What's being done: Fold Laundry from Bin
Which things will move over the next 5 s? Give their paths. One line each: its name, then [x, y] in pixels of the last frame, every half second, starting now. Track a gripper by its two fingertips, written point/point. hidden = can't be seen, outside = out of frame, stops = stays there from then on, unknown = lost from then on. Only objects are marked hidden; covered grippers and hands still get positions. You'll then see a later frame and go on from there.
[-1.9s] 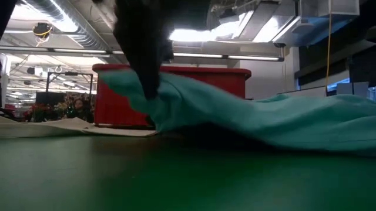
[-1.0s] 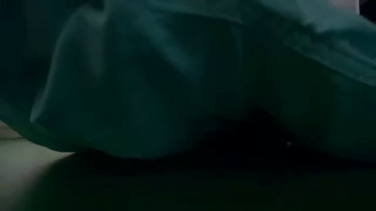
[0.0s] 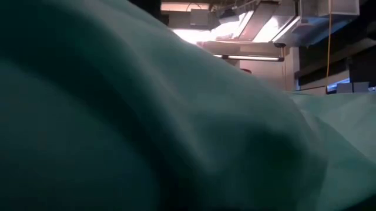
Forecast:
teal garment: [188, 123] [182, 117] [185, 112] [187, 107] [188, 105] [188, 105] [188, 105] [188, 105] [188, 105] [193, 141] [210, 117]
left gripper: [76, 79]/[94, 76] [106, 76]/[117, 73] outside outside outside outside outside outside outside [141, 135]/[148, 132] [142, 100]/[149, 97]

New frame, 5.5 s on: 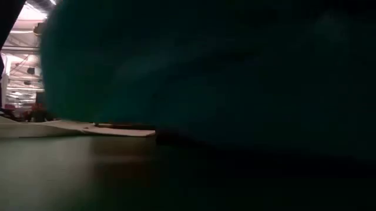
teal garment: [229, 76] [277, 89] [308, 101] [316, 111] [318, 113] [320, 115] stops
left gripper: [144, 56]/[150, 54] [178, 69]/[183, 66] [215, 77]/[219, 75] [256, 80]/[260, 78] [268, 82]/[271, 80] [264, 77]/[270, 71] [259, 70]/[264, 65] [256, 65]/[261, 61] [263, 69]/[273, 62] [267, 73]/[280, 65] [266, 78]/[278, 69]

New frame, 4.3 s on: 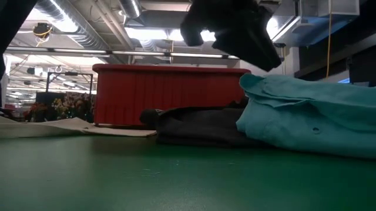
left gripper: [268, 72]/[281, 63] [266, 76]/[279, 67] [266, 78]/[278, 69] [266, 77]/[279, 69] [267, 76]/[280, 67] [279, 76]/[288, 65] [284, 94]/[292, 79] [295, 101]/[302, 86] [299, 94]/[303, 87] [297, 86]/[301, 82] [291, 78]/[295, 74]

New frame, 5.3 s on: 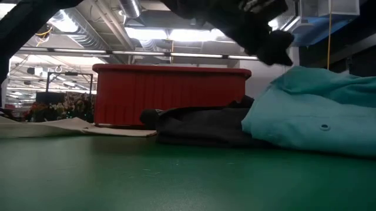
teal garment: [326, 113] [326, 113] [326, 113] [326, 113] [328, 115] [332, 117] [333, 119] [320, 124] [304, 127] [297, 128] [297, 128]
left gripper: [290, 66]/[293, 63] [311, 33]/[316, 29] [315, 50]/[320, 46] [318, 67]/[324, 62] [313, 77]/[318, 73] [301, 83]/[306, 80] [289, 83]/[293, 80] [272, 53]/[276, 48] outside outside outside

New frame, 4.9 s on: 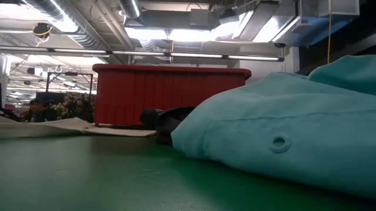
teal garment: [297, 128] [297, 128] [306, 128] [308, 129] [308, 129] [311, 135] [321, 134] stops
left gripper: outside [332, 23]/[343, 16] [299, 99]/[347, 97] [303, 98]/[349, 96] [313, 83]/[345, 78] [272, 113]/[297, 110] [281, 105]/[301, 105] [259, 100]/[273, 101] [227, 100]/[235, 100] [200, 106]/[204, 103] [199, 129]/[202, 122]

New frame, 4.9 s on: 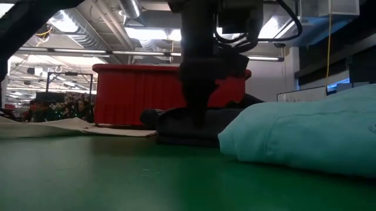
folded black garment: [220, 125] [220, 125] [220, 124] [221, 114] [223, 107] [224, 105] [223, 109] stops
left gripper: [198, 130]/[201, 121] [204, 127]/[208, 124] [204, 118]/[208, 116] [198, 94]/[202, 92] [201, 86]/[204, 84] [207, 88]/[210, 86] [202, 98]/[205, 95] [206, 94]/[210, 90] [219, 70]/[226, 65] [247, 39]/[256, 24] [276, 8]/[284, 1]

